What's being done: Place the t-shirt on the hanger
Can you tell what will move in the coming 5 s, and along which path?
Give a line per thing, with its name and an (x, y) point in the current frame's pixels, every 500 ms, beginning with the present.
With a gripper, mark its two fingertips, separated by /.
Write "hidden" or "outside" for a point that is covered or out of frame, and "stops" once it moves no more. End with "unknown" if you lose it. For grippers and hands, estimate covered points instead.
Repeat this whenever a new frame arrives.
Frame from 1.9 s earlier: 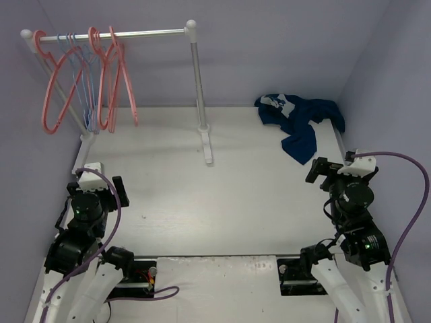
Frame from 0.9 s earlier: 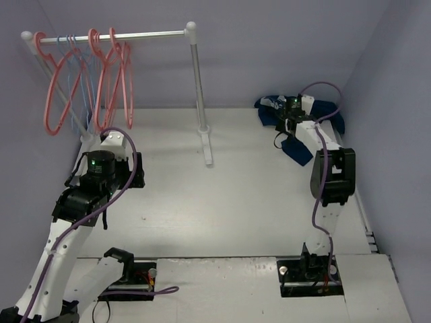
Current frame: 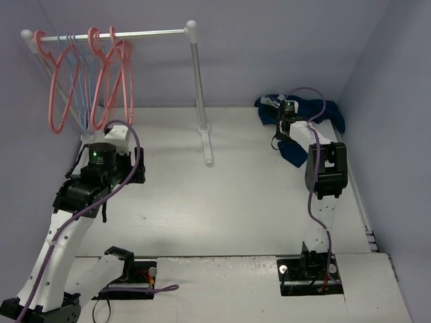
dark blue t-shirt: (298, 123) (238, 132) (210, 195) (208, 218) (207, 232) (208, 231) (209, 230) (209, 226) (210, 223) (210, 217) (194, 159)
robot's left gripper: (121, 166)/(142, 167) (115, 143)/(137, 145) (130, 162)/(149, 163) (169, 189)/(185, 191) (164, 203)/(176, 202) (158, 214)/(171, 211) (159, 208)/(173, 207) (177, 206)/(189, 207) (185, 210)/(192, 211) (188, 212)/(188, 212) (165, 95)/(165, 95)
robot's right gripper: (282, 138)/(282, 138) (259, 75)/(259, 75) (253, 166)/(253, 166) (255, 182)/(269, 178) (214, 203)/(223, 191) (202, 218)/(209, 205) (217, 190)/(217, 190) (223, 182)/(223, 182) (226, 184)/(226, 184) (226, 183)/(226, 183) (228, 93)/(229, 93)

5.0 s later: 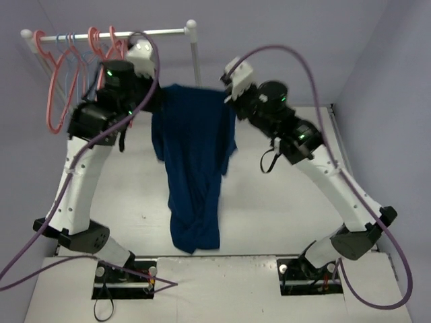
dark blue t-shirt: (194, 159) (199, 159) (205, 160) (206, 165) (207, 171) (204, 176) stops
pink plastic hanger: (125, 75) (125, 75) (125, 75) (125, 75) (125, 75) (125, 75) (125, 75) (125, 75) (127, 75) (132, 75) (137, 74)
robot's left gripper: (165, 95)/(165, 95) (145, 74)/(145, 74) (173, 130)/(173, 130) (161, 119)/(161, 119) (170, 183)/(177, 184) (151, 169)/(172, 169) (105, 102)/(128, 94) (121, 96)/(141, 92) (130, 92)/(138, 92) (134, 92)/(135, 92) (138, 91)/(138, 91)
robot's right gripper: (228, 93)/(229, 93) (239, 75)/(239, 74) (241, 129)/(241, 129) (235, 122)/(235, 122) (227, 195)/(230, 192) (224, 174)/(237, 166) (217, 149)/(231, 143) (217, 149)/(231, 143) (217, 151)/(231, 144) (217, 153)/(231, 146) (217, 157)/(231, 150)

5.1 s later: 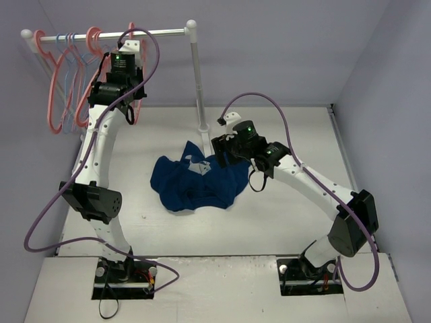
pink plastic hanger: (137, 74) (141, 73) (154, 74) (151, 75) (155, 127) (164, 157) (168, 164) (176, 166) (186, 173) (184, 176) (187, 181)
robot's left gripper: (138, 90)/(138, 90) (144, 87)/(144, 87) (152, 88)/(152, 88) (145, 92)/(145, 92) (143, 151)/(143, 151) (152, 174)/(152, 174) (157, 176)/(157, 176) (161, 179)/(161, 179) (170, 185)/(170, 185) (166, 188)/(166, 188) (170, 193)/(170, 193)
robot's right gripper: (218, 158)/(232, 151) (219, 161)/(233, 154) (219, 161)/(233, 154) (219, 161)/(233, 153) (221, 173)/(229, 169) (226, 202)/(234, 198) (226, 201)/(232, 199) (237, 190)/(237, 190) (240, 161)/(240, 161) (240, 167)/(240, 167) (239, 158)/(239, 158)

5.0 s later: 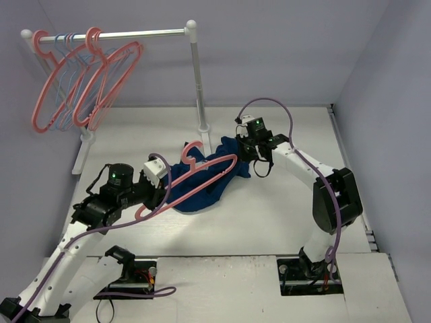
dark blue t-shirt: (205, 176) (205, 175) (208, 172) (213, 166) (215, 163) (219, 164) (221, 167) (222, 168) (225, 168) stops
pink plastic hanger: (187, 181) (188, 182) (191, 176) (198, 159) (202, 157) (206, 160) (213, 154) (218, 154) (222, 157) stops
robot's left gripper: (170, 193)/(170, 193) (172, 193)/(172, 193) (175, 186)/(175, 186) (181, 166)/(181, 166) (190, 169)/(190, 169) (191, 175)/(191, 175) (201, 164)/(201, 164) (203, 168)/(203, 168) (206, 169)/(206, 169) stops
robot's right gripper: (240, 158)/(240, 158) (236, 157)/(236, 157) (234, 150)/(234, 150) (231, 125)/(231, 125) (233, 123)/(233, 123) (239, 123)/(239, 123) (225, 119)/(225, 119) (225, 129)/(226, 129) (231, 126)/(244, 120) (252, 125)/(264, 113) (256, 141)/(263, 126)

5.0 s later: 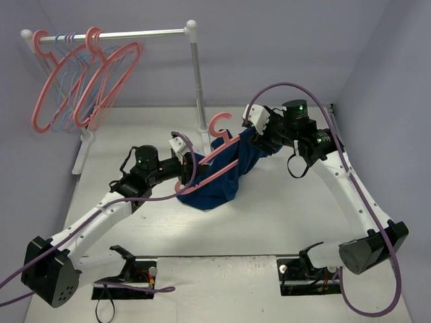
pink plastic hanger: (224, 155) (225, 157) (226, 159) (227, 161) (230, 161) (230, 149) (233, 141) (233, 141) (234, 141) (234, 142) (234, 145)
robot's left gripper: (207, 168)/(207, 168) (205, 165)/(205, 165) (205, 168)/(205, 168) (204, 168)/(204, 168) (209, 169)/(209, 169) (198, 139)/(205, 152) (176, 129)/(192, 131) (205, 168)/(217, 166) (221, 174)/(232, 173) (225, 184)/(235, 184) (227, 185)/(232, 184)
robot's right gripper: (256, 141)/(263, 126) (254, 143)/(258, 130) (254, 146)/(255, 141) (252, 148)/(253, 144) (242, 154)/(243, 149) (242, 151)/(242, 150) (243, 142)/(243, 141) (243, 143)/(243, 142) (245, 142)/(245, 142) (244, 142)/(245, 141) (244, 147)/(244, 146)

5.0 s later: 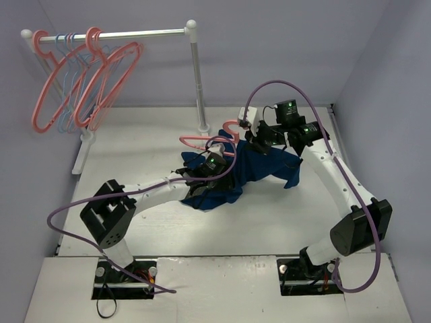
dark blue t-shirt: (235, 170) (235, 169) (235, 165) (232, 160) (224, 154) (215, 152) (220, 166) (218, 168) (219, 173) stops
pink plastic hanger: (234, 145) (237, 143) (238, 142) (235, 141) (226, 139) (220, 136) (219, 150) (218, 153) stops
robot's left gripper: (226, 185)/(232, 184) (217, 175)/(217, 175) (183, 143)/(183, 143) (172, 121)/(172, 121) (169, 107)/(169, 107) (163, 112)/(163, 112) (186, 130)/(186, 130) (196, 123)/(196, 123) (165, 116)/(178, 126) (174, 141)/(182, 155) (185, 147)/(190, 158)
robot's right gripper: (244, 147)/(244, 146) (248, 144)/(248, 143) (250, 144)/(250, 143) (249, 146)/(249, 145) (235, 143)/(235, 143) (231, 138)/(231, 137) (231, 151)/(231, 150) (229, 155)/(229, 154) stops

